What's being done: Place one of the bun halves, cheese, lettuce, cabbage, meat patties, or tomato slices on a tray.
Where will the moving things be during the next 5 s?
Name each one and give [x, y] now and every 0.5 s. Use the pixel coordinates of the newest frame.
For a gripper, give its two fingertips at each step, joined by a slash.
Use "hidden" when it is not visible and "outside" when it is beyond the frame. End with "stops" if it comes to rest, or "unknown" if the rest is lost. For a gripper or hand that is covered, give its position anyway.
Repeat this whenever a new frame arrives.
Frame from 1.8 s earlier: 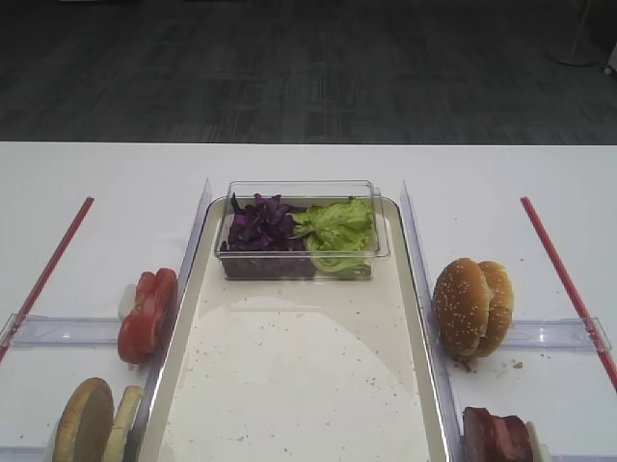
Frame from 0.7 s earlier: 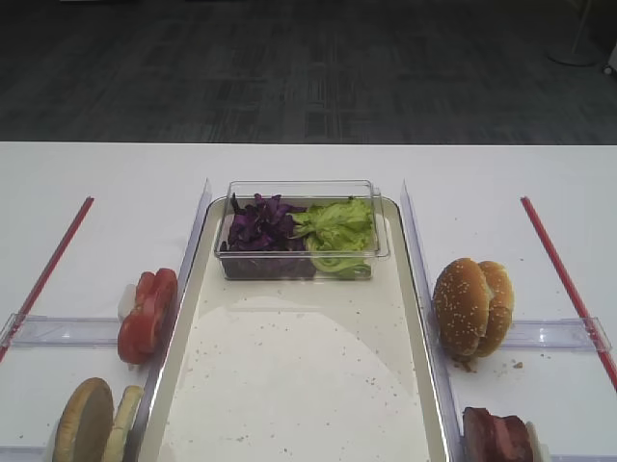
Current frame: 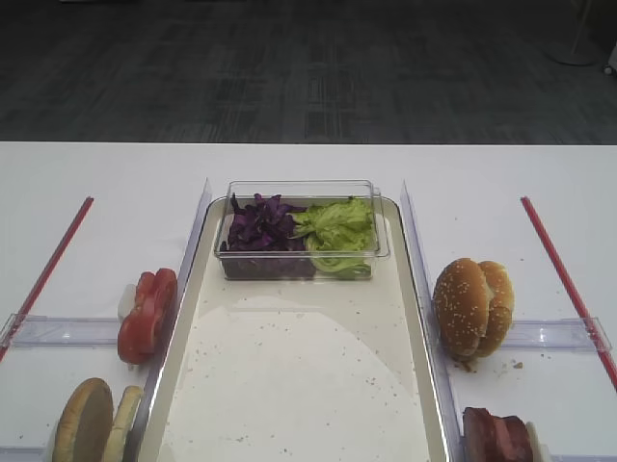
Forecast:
robot's left gripper: outside outside outside outside outside outside outside/[39, 436] outside outside [92, 423]/[143, 437] [102, 408]/[150, 420]

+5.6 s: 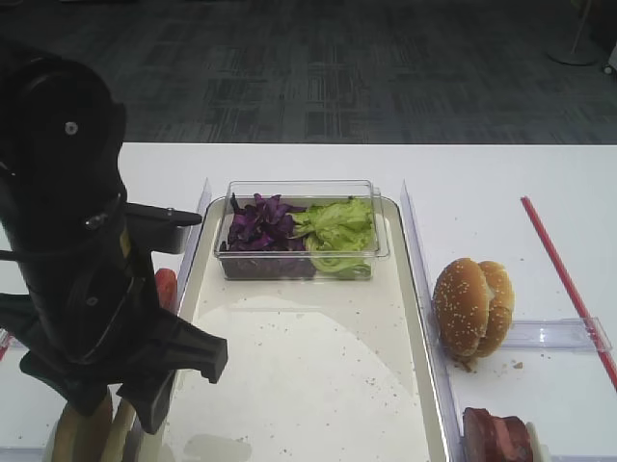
pale flat bun slice: [121, 431] [121, 431] [121, 432] [118, 436] [109, 442] [117, 429] [168, 371] [181, 364] [193, 360] [239, 382] [277, 342]
golden brown plain bun half: [83, 427] [83, 428] [81, 430] [81, 432] [79, 439] [95, 434] [118, 428] [123, 427] stops
robot's left gripper: [102, 409]/[149, 420] [106, 427]/[150, 438] [111, 435]/[146, 445] [117, 436]/[138, 442] [117, 437]/[123, 439] [132, 409]/[137, 410] [170, 356]/[175, 357] [181, 349]/[186, 350] [192, 346]/[196, 347] [233, 367]/[237, 368] [289, 316]/[292, 316]

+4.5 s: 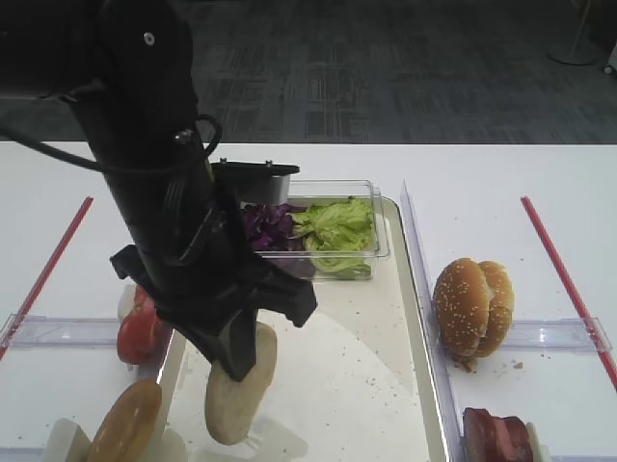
pale flat bun slice: [241, 383] [278, 339] [291, 289] [296, 317] [288, 356] [285, 381] [284, 381] [277, 365] [281, 355] stops
robot's left gripper: [235, 368]/[239, 369] [290, 311]/[294, 311] [284, 276]/[286, 275] [286, 311]/[289, 310] [279, 341]/[281, 340] [274, 373]/[276, 372] [279, 374]/[281, 374] [268, 353]/[270, 353] [271, 345]/[273, 344] [271, 345]/[273, 344] [267, 346]/[280, 341]

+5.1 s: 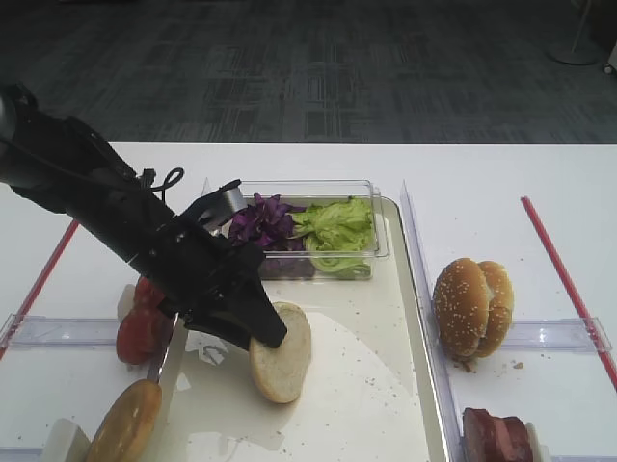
pale flat bun slice: [281, 352] [280, 352] [280, 364] [290, 369] [296, 372] stops
robot's left gripper: [266, 346]/[280, 341] [264, 347]/[283, 340] [259, 351]/[282, 343] [251, 313]/[276, 307] [241, 315]/[268, 311] [236, 274]/[266, 275] [177, 235]/[210, 243] [156, 230]/[189, 241] [101, 216]/[136, 224] [14, 206]/[52, 208] [20, 204]/[57, 204]

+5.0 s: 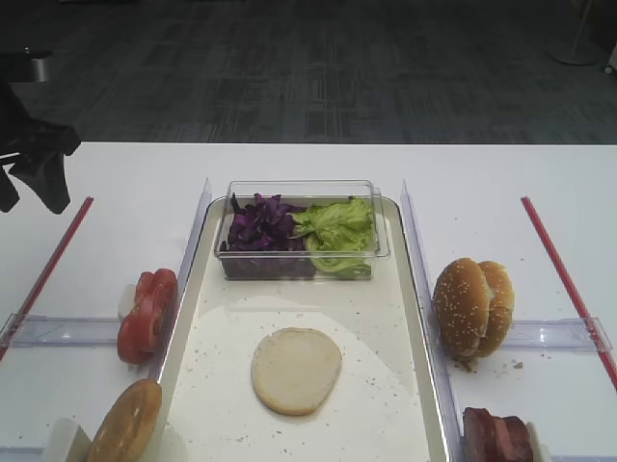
robot's left gripper: [19, 205]/[57, 205] outside/[38, 194] outside outside outside outside stops

